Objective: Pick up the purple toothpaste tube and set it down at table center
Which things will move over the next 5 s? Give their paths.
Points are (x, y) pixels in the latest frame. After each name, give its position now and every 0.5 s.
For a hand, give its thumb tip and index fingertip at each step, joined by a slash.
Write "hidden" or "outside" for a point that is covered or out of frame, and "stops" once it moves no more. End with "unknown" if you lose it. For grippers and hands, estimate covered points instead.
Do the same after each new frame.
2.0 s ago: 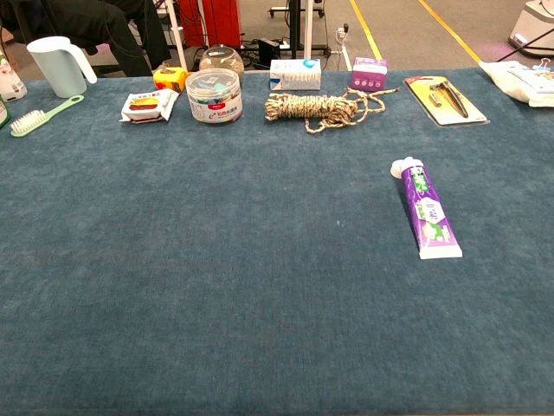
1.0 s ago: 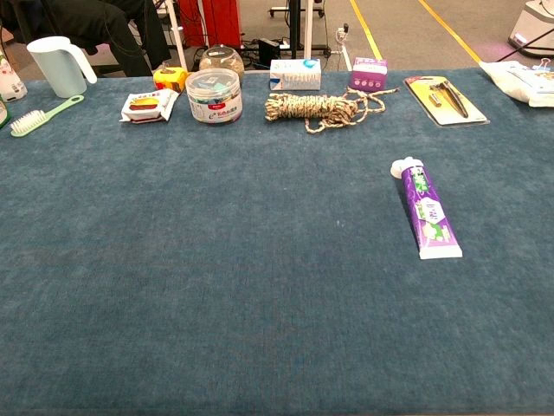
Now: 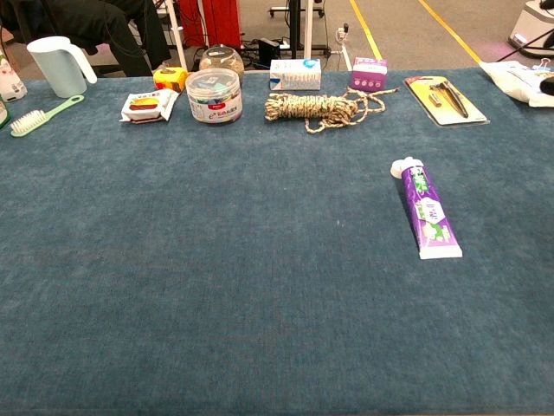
purple toothpaste tube: (428, 210) (428, 210) (428, 210) (428, 210) (428, 210) (446, 206) (475, 187) (480, 184) (480, 184) (479, 186) (477, 197)
right robot hand: (541, 86)/(544, 2) (471, 133)/(450, 42) (428, 152)/(390, 68) (384, 163)/(345, 86) (389, 194)/(346, 121) (424, 205)/(383, 136) (483, 196)/(440, 125) (490, 196)/(454, 130) (484, 195)/(465, 152) (477, 197)/(467, 167) (479, 207)/(465, 178)

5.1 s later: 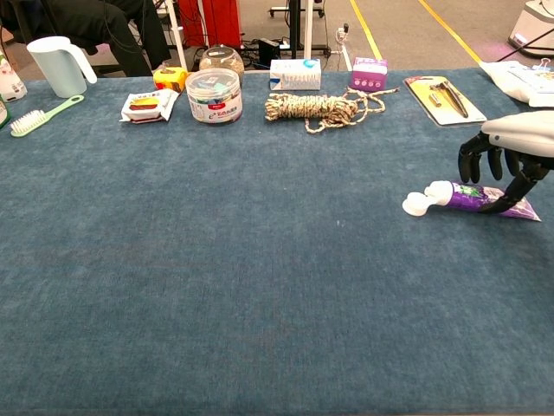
purple toothpaste tube: (477, 199) (477, 199) (475, 199) (470, 197) (465, 196) (472, 195) (468, 167) (446, 166) (413, 177) (384, 183) (363, 181)
left robot hand: outside outside outside outside outside outside outside outside (68, 126)/(119, 52) (168, 136)/(215, 47) (233, 137)/(274, 47)
right robot hand: (480, 210)/(465, 180) (482, 213)/(469, 183) (476, 213)/(462, 184) (465, 208)/(456, 182) (454, 207)/(448, 180) (446, 200)/(447, 173) (435, 174)/(443, 140) (414, 177)/(418, 135) (380, 193)/(378, 146) (352, 201)/(349, 151) (331, 199)/(328, 147)

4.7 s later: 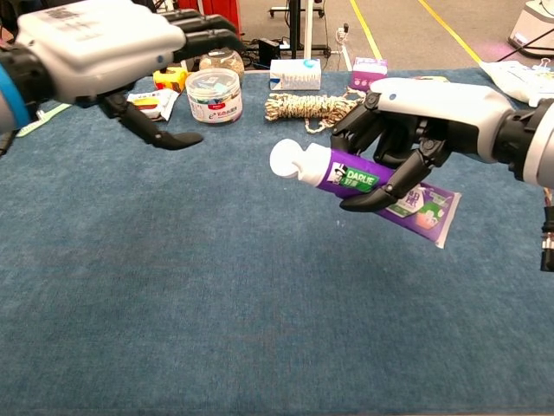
purple toothpaste tube: (373, 185) (356, 178) (356, 177) (357, 175) (360, 179) (369, 186) (375, 189) (380, 184) (375, 176) (354, 170) (337, 163)
left robot hand: (201, 138)/(242, 49) (254, 136)/(294, 46) (265, 143)/(311, 38) (274, 149)/(325, 32) (294, 143)/(342, 22) (302, 150)/(347, 30) (315, 155)/(355, 44) (305, 154)/(339, 39) (299, 106)/(308, 66) (309, 64)/(312, 71) (337, 39)/(339, 68)
right robot hand: (341, 205)/(338, 153) (324, 196)/(322, 142) (326, 195)/(324, 141) (330, 193)/(327, 140) (339, 202)/(336, 147) (346, 207)/(340, 152) (351, 209)/(345, 154) (356, 202)/(350, 149) (348, 196)/(346, 140) (325, 189)/(331, 130) (305, 180)/(319, 123)

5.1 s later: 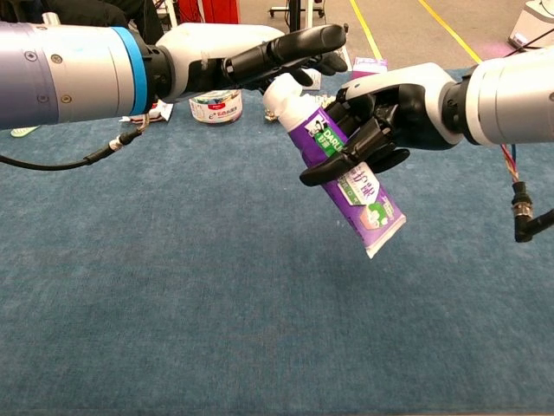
purple toothpaste tube: (334, 162) (322, 161) (315, 176) (309, 177) (305, 172) (299, 168) (296, 179) (299, 186) (298, 193) (310, 187) (344, 195)
left robot hand: (343, 35)/(345, 68) (354, 11)/(357, 57) (358, 2)/(362, 55) (360, 3)/(365, 55) (362, 3)/(366, 57) (361, 3)/(364, 61) (355, 10)/(360, 71) (358, 16)/(364, 81) (366, 15)/(371, 88) (346, 2)/(355, 66) (293, 0)/(309, 20)
right robot hand: (301, 179)/(317, 122) (288, 174)/(310, 120) (281, 189)/(304, 135) (274, 187)/(301, 136) (268, 179)/(298, 130) (261, 172)/(293, 126) (255, 180)/(289, 134) (256, 187)/(291, 140) (251, 185)/(288, 139) (263, 177)/(301, 135) (302, 193)/(328, 143)

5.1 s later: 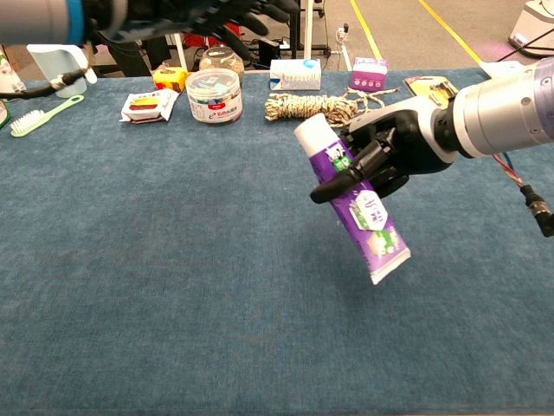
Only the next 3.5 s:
purple toothpaste tube: (351, 198) (386, 186) (311, 218) stops
left robot hand: (281, 0)/(299, 10) (156, 0)/(169, 26) outside (26, 22)/(22, 0) outside outside outside outside
right robot hand: (312, 197)/(334, 146) (346, 171)/(350, 159) (363, 134)/(361, 124) (435, 70)/(437, 66) outside outside outside outside

